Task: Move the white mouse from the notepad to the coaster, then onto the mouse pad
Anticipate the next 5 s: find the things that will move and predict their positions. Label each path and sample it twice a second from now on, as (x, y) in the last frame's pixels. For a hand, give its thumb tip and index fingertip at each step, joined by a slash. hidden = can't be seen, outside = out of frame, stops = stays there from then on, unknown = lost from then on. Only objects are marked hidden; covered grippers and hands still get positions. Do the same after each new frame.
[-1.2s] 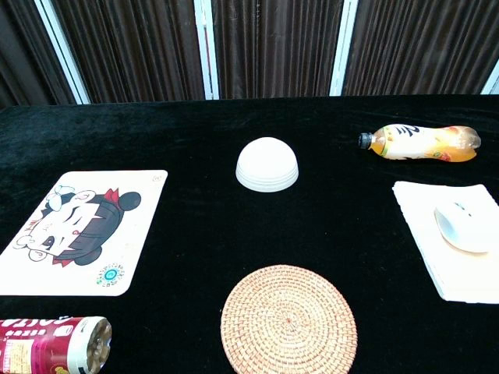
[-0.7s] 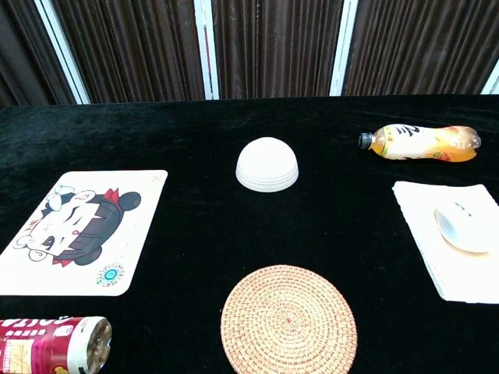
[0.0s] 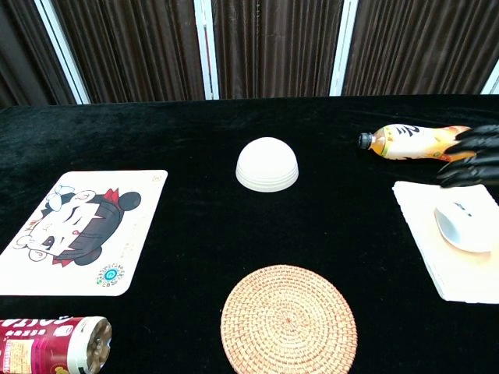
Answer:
white computer mouse: (465, 225) (465, 225) (476, 230) (471, 214) (374, 206) (294, 242) (257, 295) (261, 305) (261, 305) (262, 306) (271, 302)
left robot hand: outside outside outside outside outside outside outside outside outside (123, 256)/(194, 194) (252, 307)/(320, 287)
right robot hand: (497, 222)/(441, 185) (497, 243)/(419, 224) (497, 243)/(437, 235) (487, 232)/(438, 223) (403, 219)/(351, 214) (351, 220)/(284, 222) (351, 226)/(255, 233) (463, 194)/(366, 152) outside outside outside

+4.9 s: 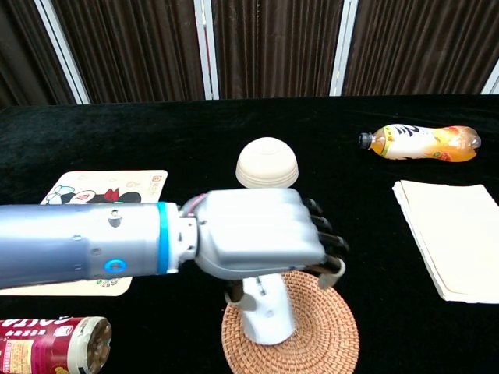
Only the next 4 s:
white computer mouse: (265, 306) (287, 291) (283, 286) (254, 268) (153, 219) (71, 228) (52, 243) (72, 233) (72, 233)
left robot hand: (253, 306)/(321, 285) (252, 308)/(317, 291) (258, 302)/(316, 284) (234, 290)/(284, 271) (133, 238)/(179, 230) (47, 242)/(93, 239) (27, 252)/(82, 254) (49, 214)/(139, 213) (50, 168)/(135, 135)

